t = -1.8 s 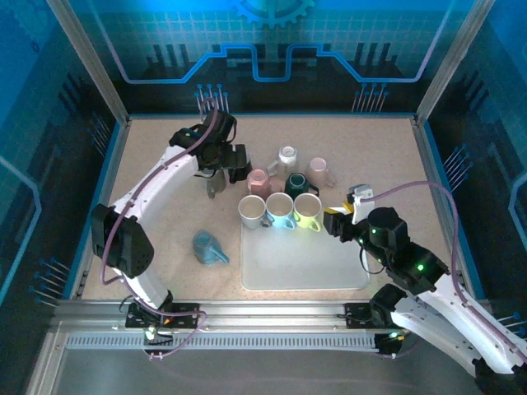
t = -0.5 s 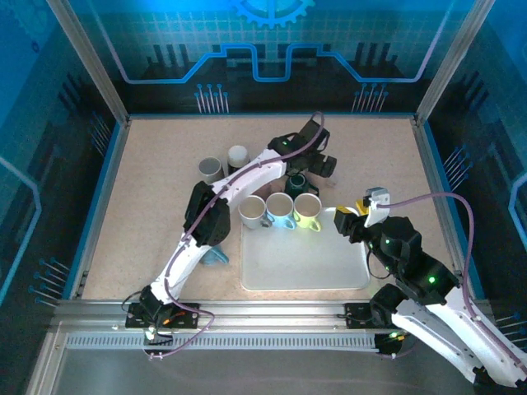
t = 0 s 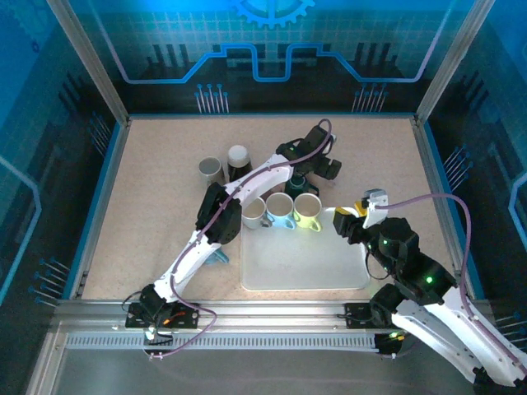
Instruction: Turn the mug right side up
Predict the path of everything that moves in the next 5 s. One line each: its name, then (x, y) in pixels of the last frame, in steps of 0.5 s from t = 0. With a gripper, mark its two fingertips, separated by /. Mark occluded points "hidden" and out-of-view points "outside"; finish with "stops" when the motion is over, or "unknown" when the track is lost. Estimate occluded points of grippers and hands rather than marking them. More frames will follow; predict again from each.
pale pink mug: (318, 173) (318, 173) (317, 173) (320, 164) (319, 156) (293, 149) (274, 146) (266, 150) (258, 154) (257, 162) (268, 173)
robot's left gripper: (309, 157)/(332, 168) (308, 159)/(328, 167) (311, 159)/(326, 164) (313, 155)/(329, 160) (317, 141)/(333, 146) (290, 129)/(308, 136) (263, 132)/(281, 140) (258, 127)/(277, 136) (250, 138)/(268, 150) (230, 159)/(256, 181) (196, 176)/(225, 191)
robot's right gripper: (338, 208)/(355, 203) (337, 207)/(354, 203) (336, 207)/(353, 203) (339, 202)/(356, 199) (343, 196)/(361, 193) (336, 162)/(346, 170) (303, 138)/(300, 154) (292, 139)/(289, 153) (281, 150)/(280, 154) (270, 157)/(270, 160) (280, 171)/(282, 172)

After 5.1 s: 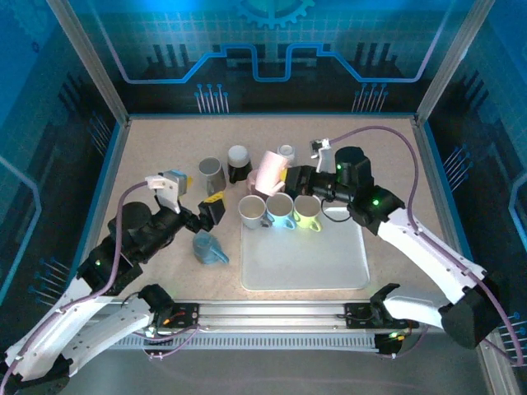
pale pink mug: (272, 174) (286, 184) (345, 190) (350, 211) (342, 211) (336, 209) stops
robot's left gripper: (194, 179)/(223, 192) (191, 187)/(221, 200) (193, 190)/(223, 203) (194, 192)/(223, 204) (195, 193)/(224, 205) (196, 193)/(225, 205) (196, 193)/(225, 205) (196, 193)/(225, 205) (196, 193)/(225, 205) (200, 194)/(229, 206) (201, 196)/(231, 202)
robot's right gripper: (282, 174)/(285, 174) (294, 200)/(296, 197) (344, 206)/(348, 204) (344, 222)/(348, 222) (336, 222)/(339, 222) (331, 221)/(334, 220) (330, 221)/(333, 220) (329, 224)/(337, 223) (331, 224)/(338, 224) (333, 216)/(347, 216) (315, 203)/(331, 198)

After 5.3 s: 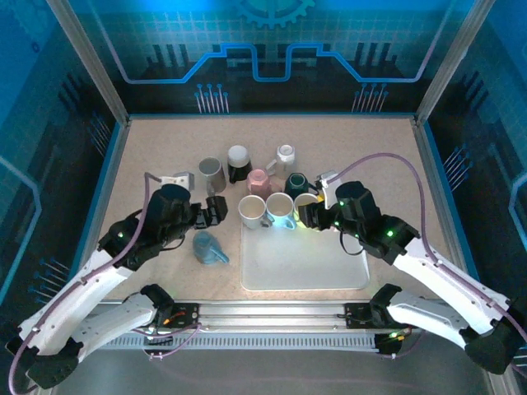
blue mug with red flower: (208, 249) (208, 249) (208, 249) (208, 249) (206, 245) (197, 227) (199, 205) (217, 199) (221, 202) (225, 203) (240, 217)
robot's left gripper: (192, 206)/(222, 201) (177, 245)/(204, 223) (185, 253)/(209, 230) (194, 261)/(215, 239) (201, 258)/(215, 242) (192, 242)/(207, 227) (191, 204)/(203, 200) (217, 201)/(223, 205) (221, 203)/(226, 209) (222, 205)/(228, 212) (202, 206)/(219, 210)
robot's right gripper: (301, 206)/(318, 198) (298, 209)/(315, 202) (302, 221)/(319, 214) (302, 225)/(318, 218) (300, 225)/(316, 219) (297, 226)/(310, 219) (283, 222)/(292, 213) (266, 209)/(272, 201) (246, 220)/(245, 215) (234, 223)/(234, 223) (258, 229)/(259, 226)

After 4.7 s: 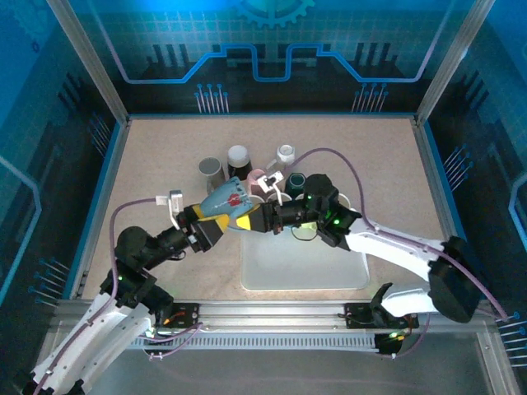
blue mug with red flower: (227, 202) (248, 226) (264, 245) (259, 242) stops
robot's left gripper: (220, 205)/(228, 216) (194, 209)/(216, 211) (188, 213)/(213, 213) (190, 216)/(215, 215) (190, 217)/(215, 216) (193, 218)/(218, 216) (192, 217)/(218, 215) (198, 203)/(226, 200) (227, 172)/(256, 180) (241, 169)/(270, 167) (239, 178)/(267, 177)
robot's right gripper: (239, 221)/(239, 221) (269, 248)/(271, 244) (279, 256)/(281, 252) (274, 253)/(276, 250) (271, 249)/(273, 246) (270, 251)/(273, 247) (266, 255)/(275, 239) (282, 216)/(297, 202) (304, 211)/(321, 198) (307, 217)/(324, 203) (308, 217)/(324, 203)

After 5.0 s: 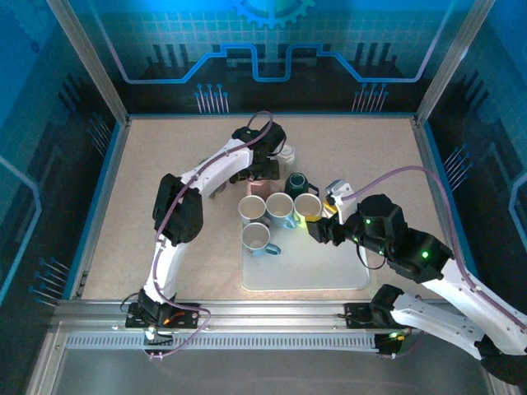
pink faceted mug: (260, 184) (258, 186) (254, 185) (251, 177) (247, 161) (246, 164) (247, 172) (247, 181) (257, 199) (281, 231) (304, 241)
robot's left gripper: (239, 178)/(267, 177) (240, 186)/(267, 183) (241, 185)/(261, 180) (236, 179)/(257, 174) (230, 156)/(251, 150) (229, 160)/(244, 169) (231, 163)/(243, 181) (235, 168)/(246, 188) (221, 178)/(237, 204) (202, 190)/(225, 206) (197, 200)/(223, 212)
robot's right gripper: (308, 217)/(324, 203) (307, 218)/(323, 204) (307, 218)/(323, 204) (305, 218)/(321, 204) (302, 209)/(319, 198) (282, 184)/(288, 187) (271, 196)/(270, 200) (264, 199)/(263, 202) (269, 208)/(270, 210) (295, 246)/(298, 243) (318, 257)/(322, 253)

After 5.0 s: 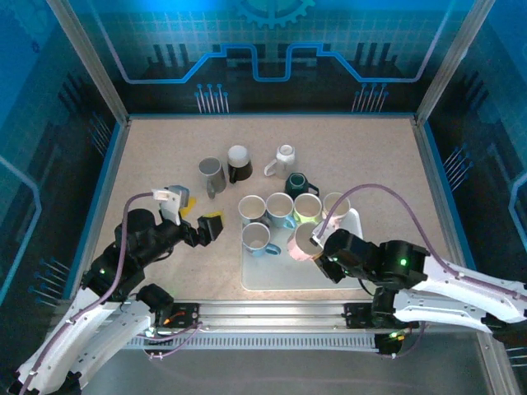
pink faceted mug: (306, 242) (303, 241) (292, 241) (283, 238) stops
white mug: (284, 162) (284, 162) (284, 162) (284, 162) (284, 162) (284, 162) (284, 162) (284, 162) (284, 162) (283, 159) (281, 148)
robot's left gripper: (197, 200)/(223, 212) (195, 204)/(221, 214) (195, 204)/(221, 214) (195, 204)/(221, 214) (195, 204)/(221, 214) (195, 204)/(221, 214) (214, 189)/(242, 195) (265, 149)/(291, 160) (274, 143)/(298, 154) (277, 153)/(293, 159) (273, 145)/(291, 150)
robot's right gripper: (319, 257)/(322, 254) (314, 256)/(318, 253) (302, 254)/(305, 251) (293, 250)/(297, 247) (296, 252)/(300, 249) (291, 254)/(302, 243) (302, 225)/(317, 213) (306, 218)/(322, 206) (316, 213)/(335, 200) (310, 212)/(329, 200) (309, 210)/(327, 199)

